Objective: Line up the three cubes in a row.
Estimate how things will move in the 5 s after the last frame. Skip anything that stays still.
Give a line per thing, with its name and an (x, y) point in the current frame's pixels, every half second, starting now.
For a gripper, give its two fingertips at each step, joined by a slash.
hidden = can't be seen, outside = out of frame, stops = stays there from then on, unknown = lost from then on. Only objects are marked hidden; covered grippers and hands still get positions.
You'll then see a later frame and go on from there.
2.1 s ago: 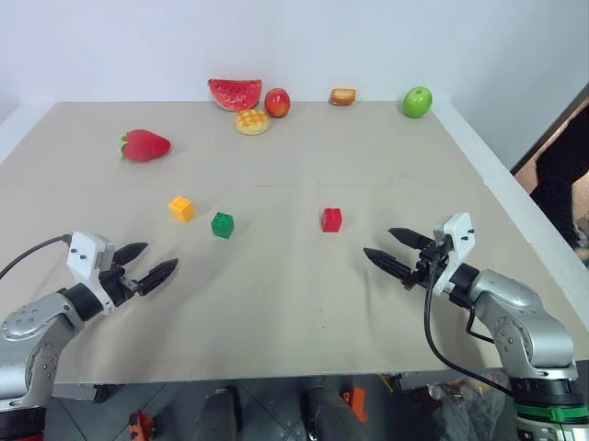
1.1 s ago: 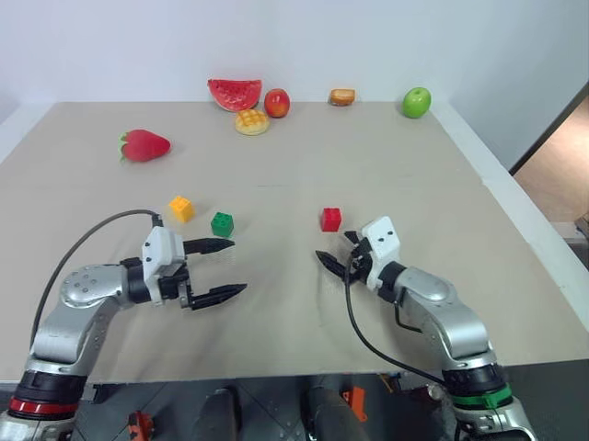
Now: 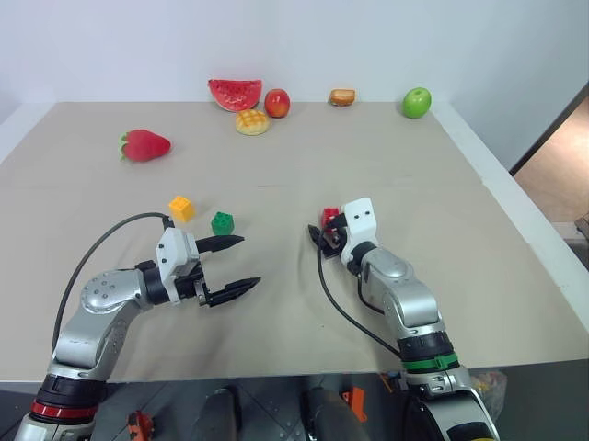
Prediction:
red cube: (331, 220) (324, 224) (328, 257) (330, 273) stops
green cube: (223, 224) (223, 224) (223, 224) (223, 224) (223, 224) (223, 224) (223, 224) (223, 224) (223, 224) (229, 236) (245, 259)
left gripper: (245, 238)/(261, 277) (238, 240)/(254, 279) (220, 248)/(231, 289) (204, 256)/(211, 298) (202, 256)/(212, 296) (203, 256)/(216, 291) (211, 237)/(234, 261) (213, 224)/(239, 243) (215, 215)/(241, 229) (229, 224)/(246, 238) (256, 249)/(261, 266)
right gripper: (336, 212)/(307, 225) (326, 218)/(314, 231) (331, 247)/(327, 266) (333, 261)/(330, 283) (342, 257)/(342, 283) (358, 243)/(363, 278) (348, 199)/(345, 235) (338, 209)/(332, 244) (336, 213)/(329, 249) (335, 221)/(328, 257) (334, 234)/(330, 272)

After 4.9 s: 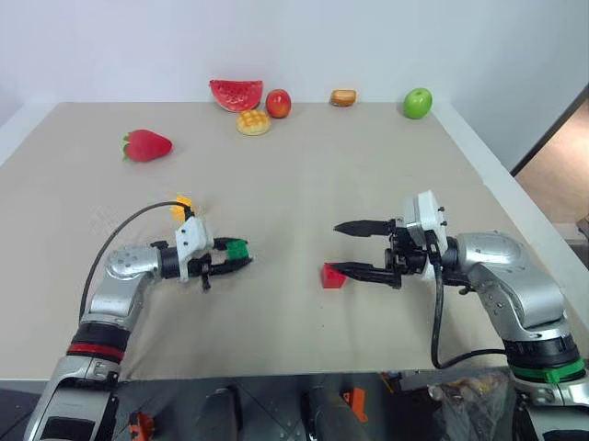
green cube: (237, 252) (277, 286) (286, 273) stops
yellow cube: (182, 209) (182, 209) (182, 209) (182, 209) (182, 209) (182, 209) (182, 209) (182, 209) (182, 209) (182, 209) (192, 218)
left gripper: (247, 242)/(253, 258) (294, 279)/(291, 300) (300, 265)/(300, 284) (301, 263)/(303, 281) (299, 263)/(302, 285) (283, 253)/(288, 291) (217, 244)/(226, 277) (177, 231)/(203, 246) (160, 215)/(193, 223) (168, 207)/(199, 217) (184, 212)/(210, 224)
right gripper: (333, 228)/(328, 266) (339, 256)/(338, 298) (371, 254)/(368, 290) (369, 249)/(365, 286) (367, 249)/(363, 286) (365, 248)/(360, 284) (358, 238)/(353, 273) (331, 214)/(321, 249) (315, 202)/(302, 236) (310, 189)/(293, 222) (309, 186)/(290, 218)

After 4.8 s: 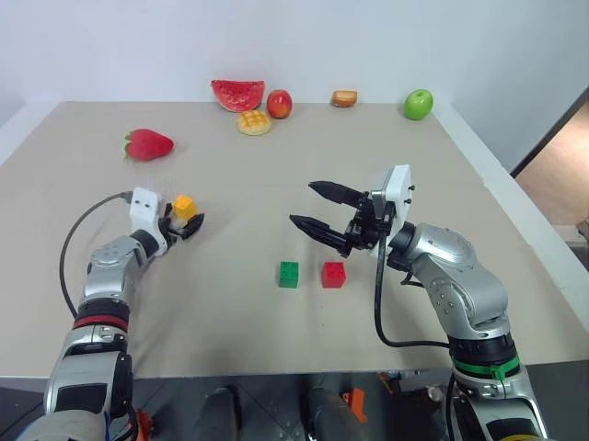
yellow cube: (182, 209) (206, 232) (227, 256) (242, 271) stops
left gripper: (171, 203)/(204, 213) (202, 226)/(219, 240) (229, 249)/(235, 267) (244, 263)/(248, 283) (249, 264)/(254, 285) (251, 265)/(255, 286) (250, 264)/(253, 285) (247, 261)/(251, 286) (251, 255)/(252, 291) (186, 228)/(203, 252) (164, 241)/(189, 262)
right gripper: (308, 184)/(289, 216) (310, 188)/(292, 220) (312, 193)/(295, 225) (315, 200)/(299, 233) (329, 222)/(318, 257) (347, 246)/(341, 283) (346, 244)/(340, 281) (346, 243)/(340, 279) (346, 242)/(340, 278) (353, 227)/(341, 259) (382, 239)/(367, 266)

